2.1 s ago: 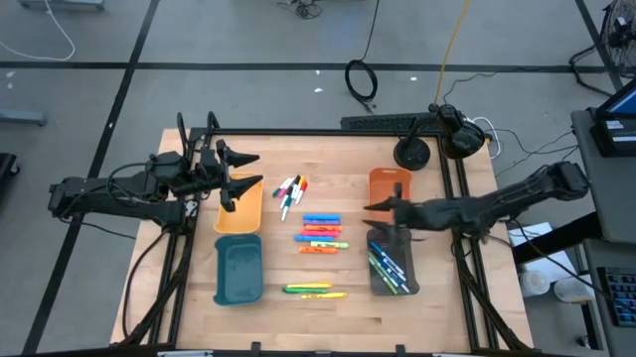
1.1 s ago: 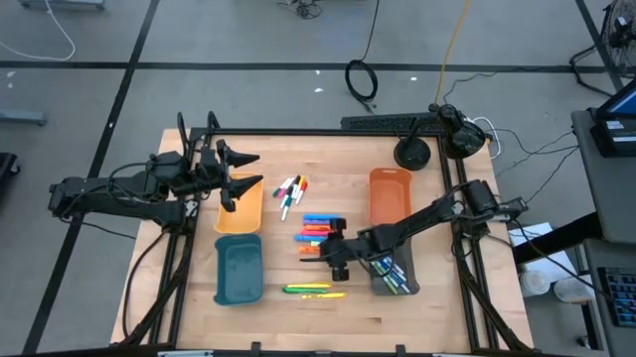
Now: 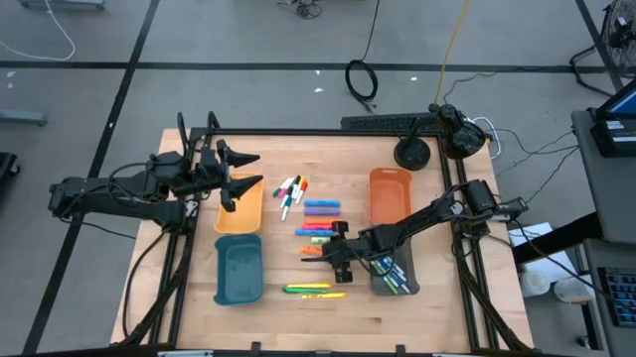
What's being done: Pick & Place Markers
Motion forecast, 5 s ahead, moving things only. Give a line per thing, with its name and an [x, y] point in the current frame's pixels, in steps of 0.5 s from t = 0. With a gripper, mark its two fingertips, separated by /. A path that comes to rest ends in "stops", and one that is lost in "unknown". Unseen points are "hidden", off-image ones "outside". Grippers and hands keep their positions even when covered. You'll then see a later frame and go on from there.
orange highlighter: [319, 252] [319, 254] [320, 258] [322, 258] [347, 226] [373, 191] [387, 189] [389, 196] stops
robot's right gripper: [324, 256]/[324, 248] [326, 253]/[326, 250] [325, 259]/[325, 256] [330, 259]/[330, 255] [352, 231]/[353, 228] [377, 197]/[380, 194] [394, 194]/[396, 192] [393, 195]/[397, 191] [390, 194]/[393, 191] [365, 212]/[367, 204] [341, 237]/[343, 222]

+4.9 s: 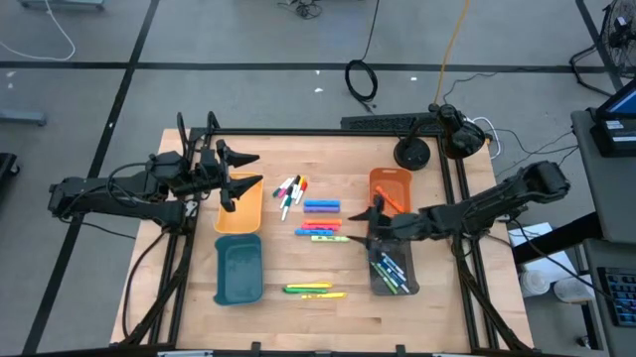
light green highlighter: [330, 239] [330, 239] [330, 240] [330, 240] [330, 241] [330, 241] [330, 241] [331, 240] [334, 239] [340, 234] [364, 205]
robot's right gripper: [346, 234]/[348, 219] [330, 242]/[331, 228] [332, 246]/[332, 233] [335, 249]/[335, 236] [335, 245]/[335, 239] [335, 244]/[335, 240] [335, 244]/[335, 240] [336, 244]/[336, 240] [337, 244]/[337, 240] [344, 238]/[345, 234] [367, 211]/[368, 208]

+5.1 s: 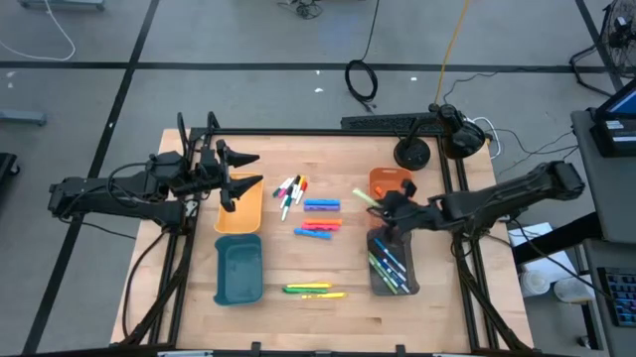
light green highlighter: [369, 199] [389, 189] [393, 188] [392, 195] [391, 204] [391, 212] hidden hidden [389, 215] hidden hidden
robot's right gripper: [372, 205]/[374, 202] [393, 193]/[396, 191] [396, 194]/[398, 191] [395, 194]/[398, 191] [394, 194]/[398, 190] [390, 194]/[396, 189] [361, 213]/[363, 205] [334, 232]/[336, 221] [323, 241]/[324, 231] [324, 238]/[325, 229] [317, 236]/[318, 226]

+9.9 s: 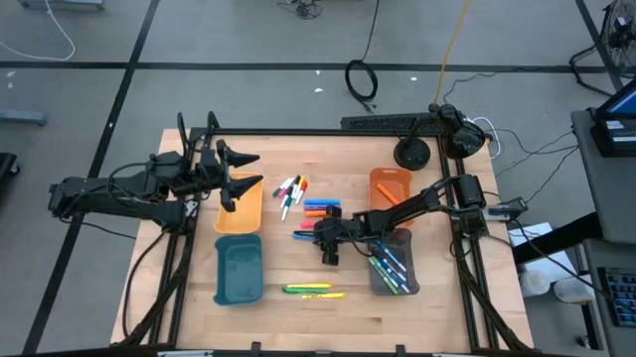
blue highlighter: [312, 236] [312, 236] [312, 237] [312, 237] [313, 238] [317, 241] [340, 222] [376, 197] [393, 187] [393, 188] [390, 197]
robot's right gripper: [315, 243]/[316, 234] [315, 243]/[316, 234] [316, 241]/[316, 237] [316, 241]/[316, 237] [315, 241]/[316, 237] [318, 245]/[318, 241] [344, 225]/[345, 221] [376, 200]/[379, 197] [397, 190]/[400, 188] stops

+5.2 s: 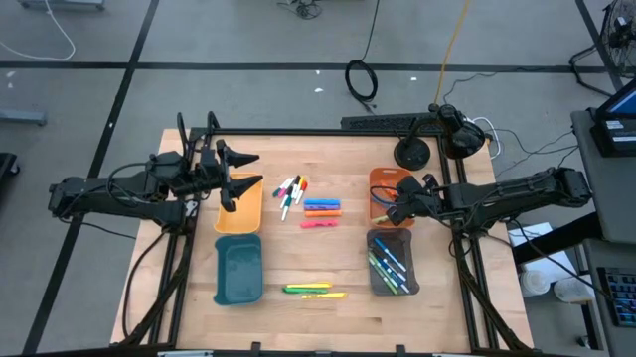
robot's right gripper: [393, 193]/[397, 189] [391, 193]/[396, 188] [368, 203]/[372, 194] [350, 220]/[353, 207] [318, 225]/[319, 211] [315, 230]/[316, 217] [320, 234]/[321, 222] [320, 236]/[321, 224] stops

